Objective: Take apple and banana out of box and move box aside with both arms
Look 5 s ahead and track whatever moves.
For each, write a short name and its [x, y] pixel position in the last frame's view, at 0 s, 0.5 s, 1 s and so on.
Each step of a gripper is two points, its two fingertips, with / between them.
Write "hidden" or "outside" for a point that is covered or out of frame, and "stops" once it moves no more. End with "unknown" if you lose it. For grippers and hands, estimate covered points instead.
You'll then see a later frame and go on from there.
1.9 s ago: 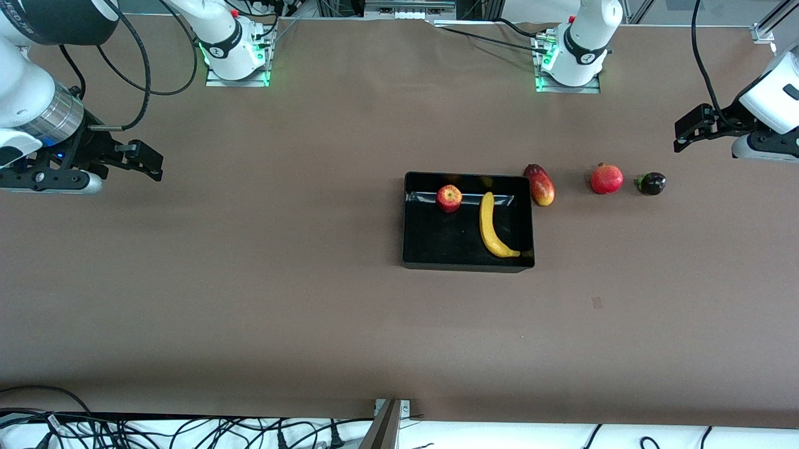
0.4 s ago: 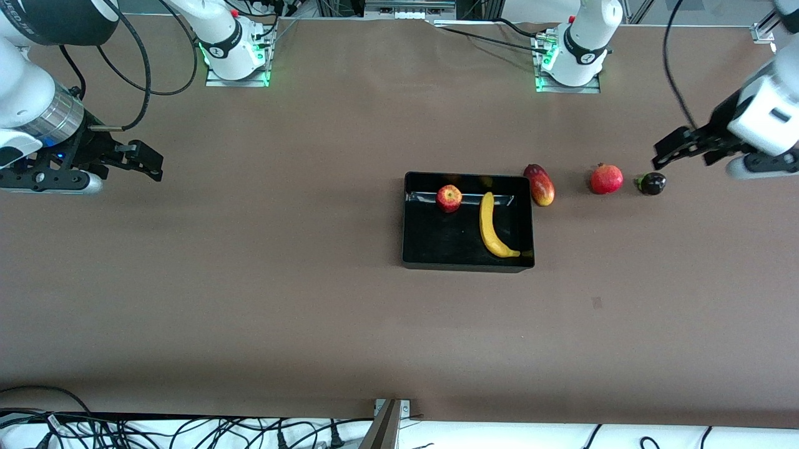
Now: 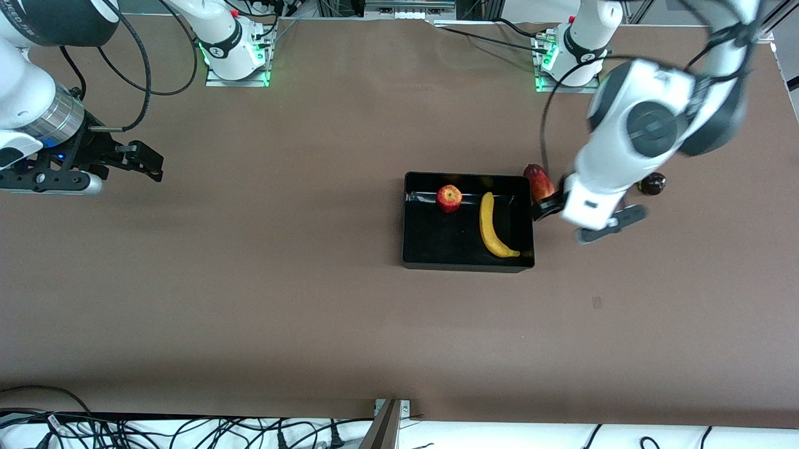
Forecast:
red-yellow apple: [449, 198] [449, 198] hidden hidden hidden [448, 192] [512, 195] [600, 226] [637, 251] [632, 257] [627, 263]
robot's left gripper: [540, 217]/[577, 200] [470, 220]/[502, 205] [442, 216]/[472, 204] [434, 214]/[463, 201] [439, 213]/[455, 206] [443, 210]/[459, 202] [488, 206]/[508, 199] [610, 239]/[633, 237] [618, 275]/[637, 276] [615, 275]/[641, 276] [596, 267]/[634, 258]

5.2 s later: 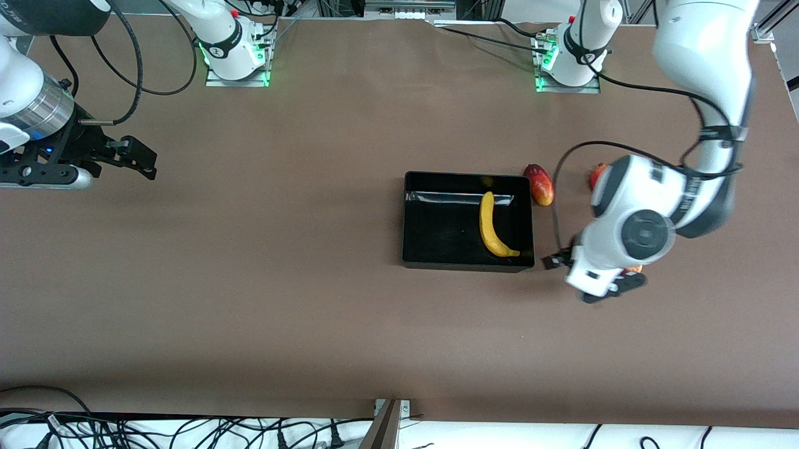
yellow banana: [493, 228] [493, 228] [493, 228] hidden hidden [496, 219] [557, 202] [626, 215] [668, 253] [676, 276] [675, 277]
robot's left gripper: [551, 261]/[586, 248] [489, 245]/[521, 231] [467, 238]/[498, 227] [461, 238]/[490, 228] [462, 241]/[487, 232] [470, 236]/[482, 232] [520, 219]/[534, 216] [642, 219]/[657, 220] [671, 258]/[685, 261] [657, 276]/[670, 280] [659, 277]/[681, 282]
robot's right gripper: [99, 175]/[149, 177] [98, 175]/[149, 177] [98, 175]/[149, 177] [98, 175]/[149, 177] [98, 175]/[149, 177] [97, 175]/[148, 177] [101, 172]/[152, 173] [196, 181]/[242, 174] [325, 203]/[363, 204] [383, 199]/[416, 202] [398, 201]/[408, 202]

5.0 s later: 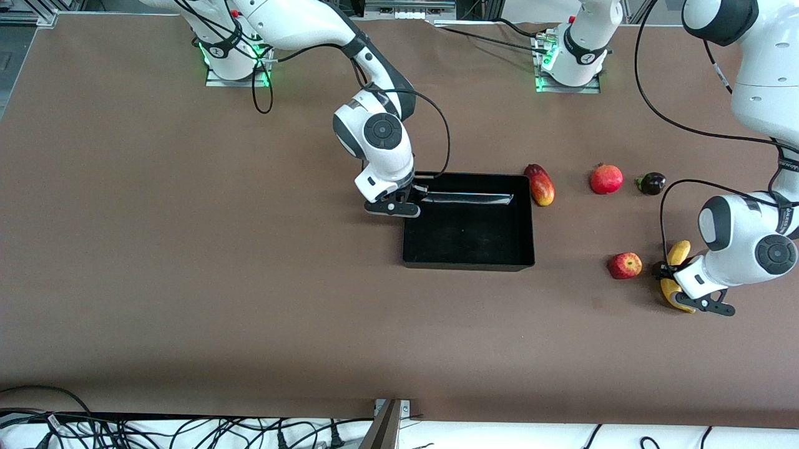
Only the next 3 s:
black box: [468, 221] [447, 236] [358, 242] [278, 235] [246, 228] stops
robot's left gripper: [658, 277]/[679, 282] [677, 253]/[717, 258] [660, 220]/[707, 220] [666, 172]/[717, 170] [676, 146]/[726, 143] [696, 135]/[747, 131] [696, 125]/[749, 124]
robot's right gripper: [397, 201]/[409, 202] [387, 212]/[388, 212] [287, 230]/[289, 229] [205, 223]/[206, 223] [183, 211]/[184, 211] [173, 219]/[192, 218] [137, 207]/[177, 202]

